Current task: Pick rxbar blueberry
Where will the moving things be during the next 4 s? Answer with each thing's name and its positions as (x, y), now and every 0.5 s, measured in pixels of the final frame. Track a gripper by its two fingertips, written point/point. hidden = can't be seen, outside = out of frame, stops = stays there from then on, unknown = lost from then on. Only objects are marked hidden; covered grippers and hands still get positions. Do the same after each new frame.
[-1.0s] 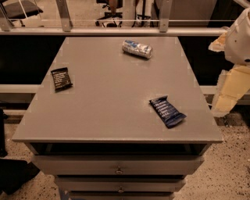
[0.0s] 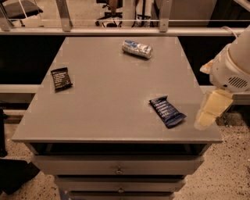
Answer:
blue rxbar blueberry bar: (168, 112) (168, 112) (168, 112) (168, 112) (167, 111) (167, 111) (165, 108) (167, 99) (176, 84)
robot gripper: (200, 127)/(201, 70) (184, 133)/(193, 82) (172, 137)/(187, 92) (163, 131)/(174, 98) (160, 123)/(167, 102) (161, 118)/(165, 105) (161, 113)/(164, 102) (164, 105)/(166, 94) (176, 89)/(177, 78)

